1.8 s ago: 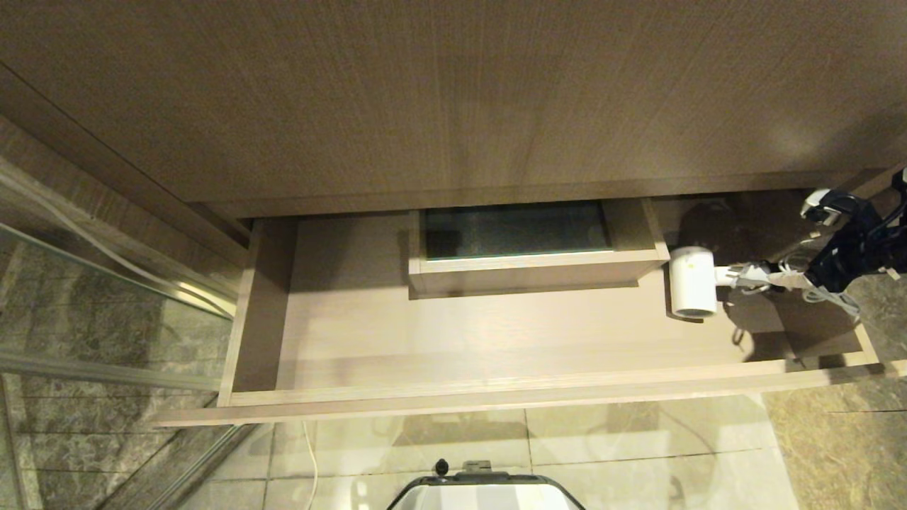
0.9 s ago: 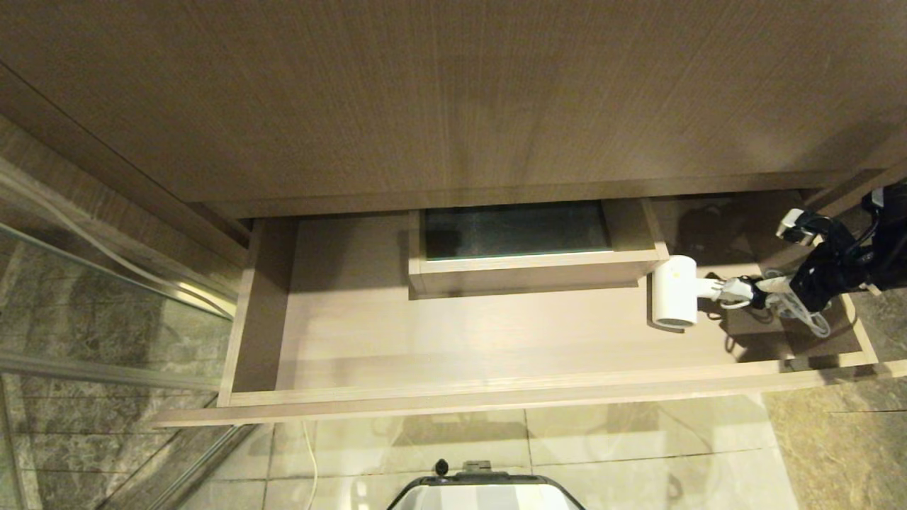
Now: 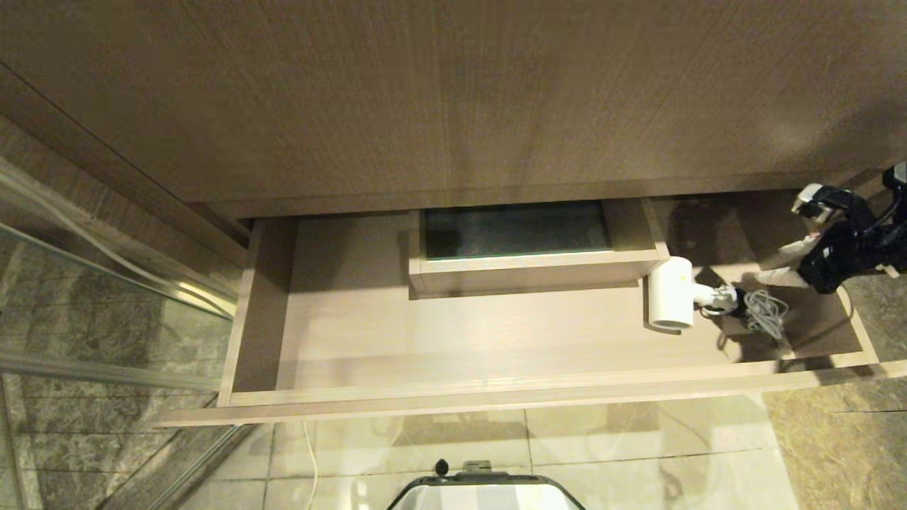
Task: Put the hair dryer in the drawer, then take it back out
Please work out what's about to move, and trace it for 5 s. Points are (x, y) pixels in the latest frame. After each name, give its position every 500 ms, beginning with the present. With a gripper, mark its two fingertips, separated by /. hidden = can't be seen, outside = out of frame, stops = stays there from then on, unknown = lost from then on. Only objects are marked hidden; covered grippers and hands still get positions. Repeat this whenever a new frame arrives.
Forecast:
wooden drawer: (531, 309) (531, 309) (531, 309) (531, 309) (531, 305) (528, 276) (525, 247) (523, 228) stops
robot's right gripper: (758, 275)/(783, 248) (816, 279)/(841, 266) outside outside (846, 377)/(847, 377) (801, 263)/(803, 262) (830, 303)/(832, 302) (873, 319)/(875, 318) (897, 318)/(899, 316) (867, 324)/(869, 322) (840, 290)/(842, 288)

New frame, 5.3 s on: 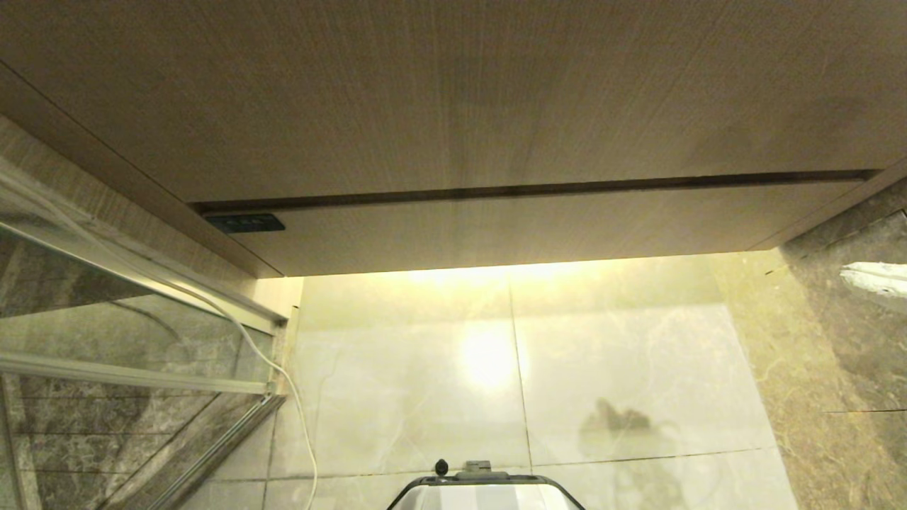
wooden drawer: (523, 227) (523, 227) (523, 227) (523, 227) (523, 227) (523, 227) (523, 227) (523, 227) (523, 228) (523, 236) (525, 257)
robot's right gripper: (841, 268)/(843, 265) (809, 281)/(810, 278) (729, 307)/(736, 285) (665, 278)/(694, 212) (649, 296)/(666, 219) (606, 271)/(624, 196) (594, 259)/(608, 188) (586, 248)/(599, 182) (584, 249)/(597, 187) (604, 283)/(611, 221) (619, 295)/(629, 233)

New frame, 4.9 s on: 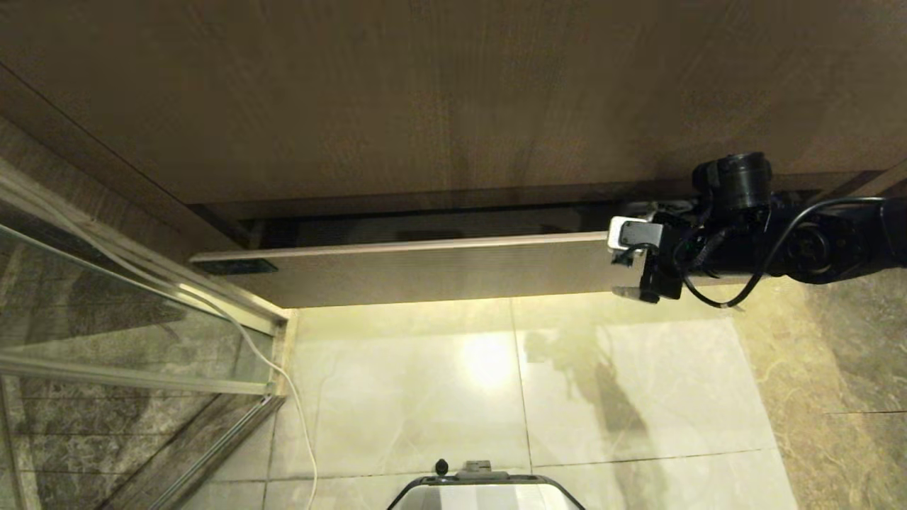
white hair dryer: hidden hidden (693, 276) (691, 271) (694, 279) (700, 291) (705, 306) (709, 318) stops
wooden drawer: (524, 251) (527, 273) (529, 291) (529, 288) (529, 293) (531, 304) (533, 318) (536, 328) stops
robot's right gripper: (616, 294)/(627, 232) (640, 325)/(650, 260) (713, 355)/(735, 283) (707, 330)/(752, 267) (744, 288)/(764, 265) (753, 215)/(755, 214) (744, 256)/(751, 249) (747, 296)/(764, 258) (756, 334)/(746, 278) (785, 351)/(760, 292) (770, 367)/(758, 308)

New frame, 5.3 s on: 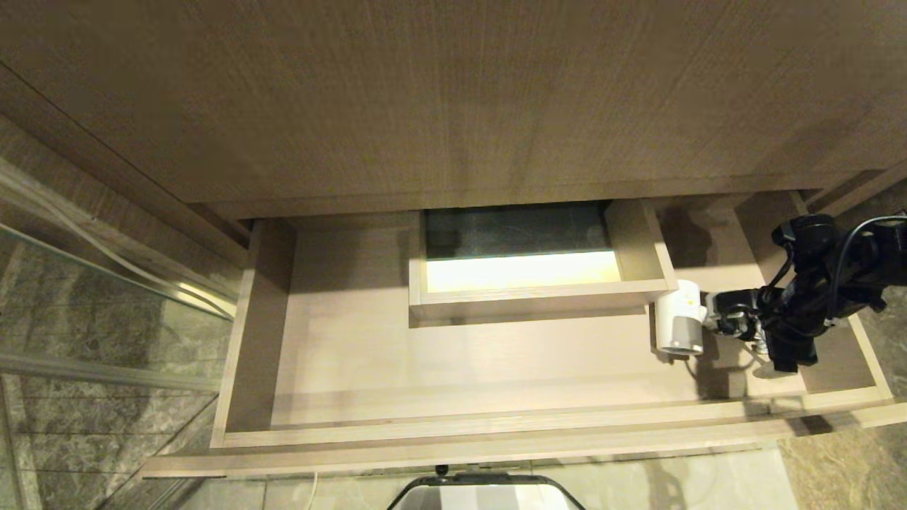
white hair dryer: (711, 324) (711, 325) (710, 326) (713, 326) (716, 327) (724, 323) (750, 304) (777, 284) (824, 246) (884, 212) hidden
robot's right gripper: (759, 371)/(748, 313) (726, 359)/(718, 305) (710, 362)/(704, 310) (702, 358)/(698, 308) (703, 338)/(702, 317) (715, 329)/(714, 307) (732, 309)/(733, 286) (768, 293)/(771, 269) (818, 258)/(833, 232) outside outside

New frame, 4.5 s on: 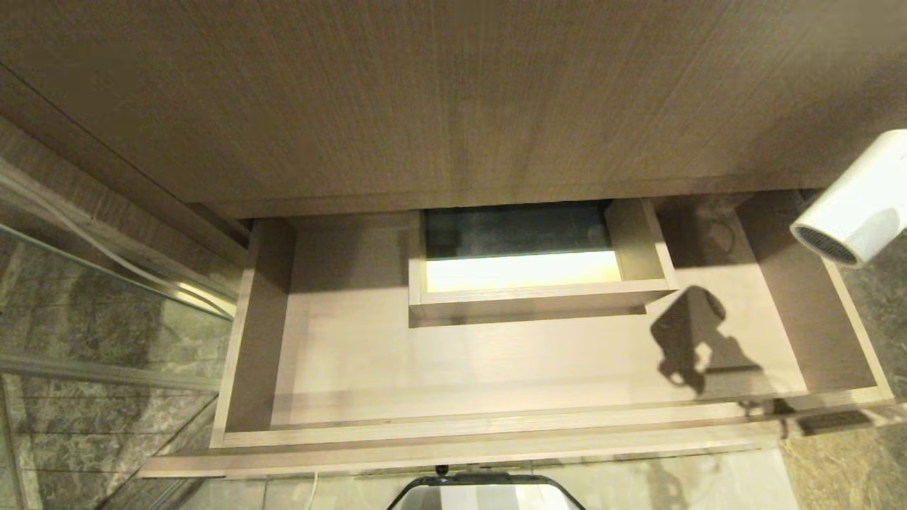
white hair dryer: (889, 210) hidden hidden hidden hidden hidden hidden (897, 61) (880, 81) (855, 109) (820, 127)
wooden drawer: (537, 334) (536, 340) (533, 346) (527, 351) (524, 357) (522, 373) (527, 408) (531, 430) stops
robot's right gripper: outside outside outside outside outside outside outside outside outside (873, 168)/(887, 135) (813, 164)/(816, 126)

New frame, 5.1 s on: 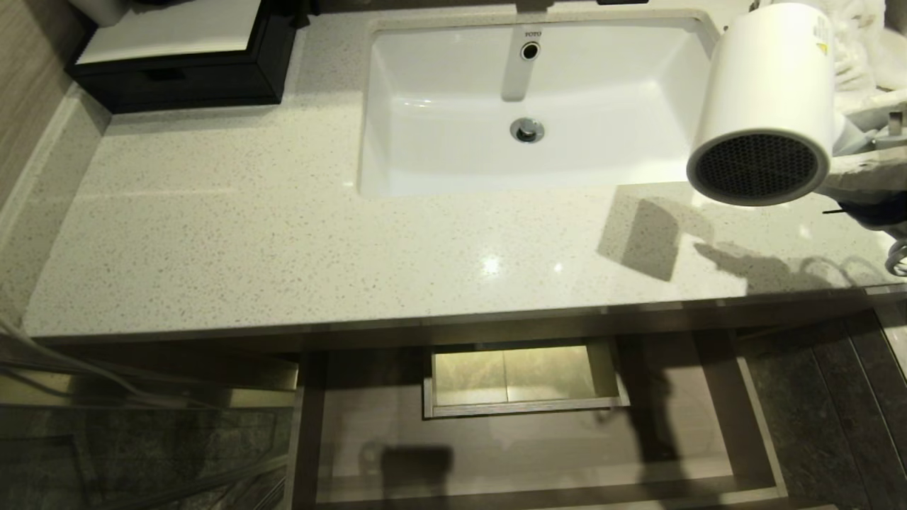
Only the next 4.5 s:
white hair dryer: (808, 129) (759, 173) (703, 201) (660, 226) (641, 239) (641, 239) (641, 239) (640, 236) (627, 188) (612, 137)
wooden drawer: (531, 433) (531, 433) (531, 433) (531, 433) (531, 433) (531, 433) (531, 433) (531, 432) (528, 411) (523, 377)
robot's right gripper: (794, 167)/(796, 128) (730, 201)/(724, 158) (681, 223)/(673, 184) (650, 244)/(640, 198) (653, 263)/(637, 188) (741, 256)/(727, 193) (858, 198)/(859, 195) outside outside outside

